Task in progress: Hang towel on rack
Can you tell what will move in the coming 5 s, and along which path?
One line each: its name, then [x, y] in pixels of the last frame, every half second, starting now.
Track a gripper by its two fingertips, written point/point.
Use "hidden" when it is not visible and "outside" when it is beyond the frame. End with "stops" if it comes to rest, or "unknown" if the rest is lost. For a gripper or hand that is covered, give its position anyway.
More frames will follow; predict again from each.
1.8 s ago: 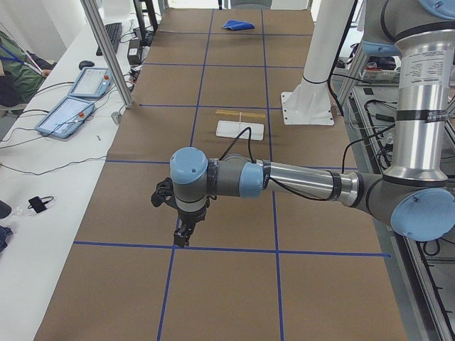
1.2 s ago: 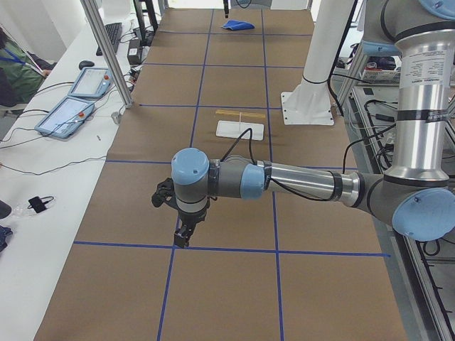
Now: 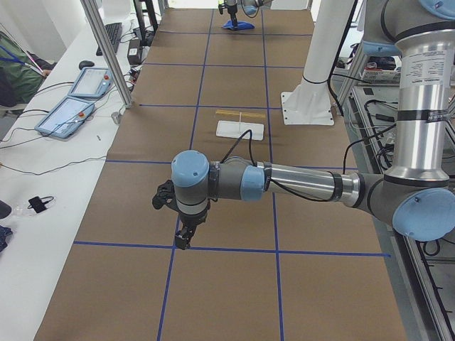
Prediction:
blue towel: [237, 26] [237, 26] [235, 27] [220, 31] [204, 35] [197, 43] [195, 53] [193, 64] [193, 65] [191, 63] [188, 61]
robot's left gripper: [187, 246]/[201, 223] [187, 246]/[201, 223] [186, 245]/[201, 222] [185, 243]/[200, 220] [174, 230]/[191, 209] [164, 216]/[181, 196] [160, 183]/[171, 163] [171, 139]/[171, 118] [191, 107]/[181, 90] [199, 93]/[184, 79] [202, 84]/[187, 72]
robot's right gripper: [234, 30]/[232, 25] [234, 30]/[234, 29] [232, 29]/[232, 28] [219, 24]/[219, 24] [200, 25]/[200, 25] [190, 39]/[190, 39] [189, 50]/[189, 50] [188, 58]/[188, 58] stops

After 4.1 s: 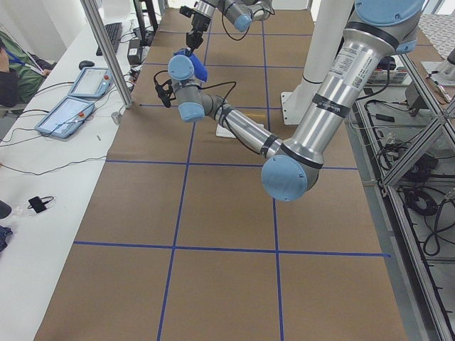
blue towel: [193, 65] [190, 63] [188, 61] [187, 60] [186, 59] [184, 58] [183, 56] [183, 56] [184, 57] [188, 59] [194, 65]
robot's left gripper: [192, 102]/[181, 86] [200, 91]/[185, 77] [203, 84]/[187, 72] [203, 84]/[188, 73] [204, 84]/[188, 73] [204, 84]/[188, 73] [204, 83]/[188, 72] [203, 82]/[188, 72] [198, 78]/[189, 72] [194, 73]/[194, 73] [195, 72]/[194, 72]
robot's right gripper: [186, 57]/[187, 57] [186, 57]/[186, 58] [185, 56]/[186, 56] [184, 55]/[185, 55] [184, 55]/[184, 55] [182, 53]/[183, 53] [181, 51]/[181, 51] [181, 51]/[181, 51] [181, 51]/[182, 51] [182, 53]/[183, 53] [190, 60]/[196, 61]

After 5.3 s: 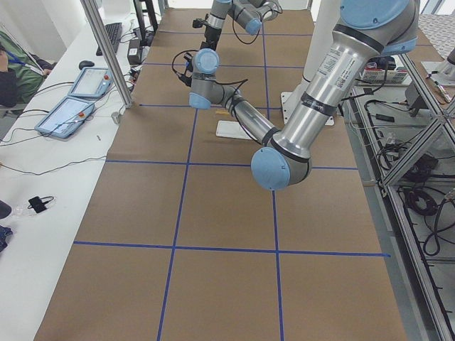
blue towel: [199, 68] hidden hidden [237, 98] [236, 102] [235, 106] [233, 111] [231, 108] [228, 108] [226, 109] [224, 114]
robot's left gripper: [195, 67]/[195, 67] [200, 55]/[199, 55] [216, 57]/[216, 56] [232, 74]/[232, 74] [236, 74]/[235, 73] [227, 83]/[227, 82] [228, 98]/[227, 98] [229, 104]/[229, 104] [229, 109]/[229, 108] [226, 114]/[226, 113] [224, 123]/[224, 123]
robot's right gripper: [199, 63]/[206, 61] [210, 66]/[213, 58] [210, 56]/[209, 47] [208, 50]/[207, 41] [207, 48]/[206, 40] [206, 44]/[205, 36] stops

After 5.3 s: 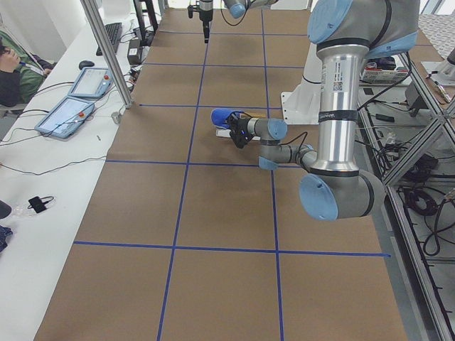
robot's left gripper: [225, 127]/[223, 124] [229, 138]/[223, 122] [216, 150]/[215, 132] [196, 170]/[202, 156] [177, 191]/[189, 183] [181, 213]/[193, 197] [189, 232]/[195, 210] [201, 236]/[204, 211] [203, 233]/[205, 208] [201, 231]/[204, 205] [200, 231]/[204, 205]
robot's right gripper: [205, 43]/[204, 35] [205, 43]/[204, 35] [204, 42]/[203, 34] [204, 42]/[203, 34] [202, 39]/[202, 31] [196, 29]/[195, 21] [197, 11]/[196, 3] [211, 5]/outside [215, 5]/outside [218, 1]/outside [220, 1]/outside

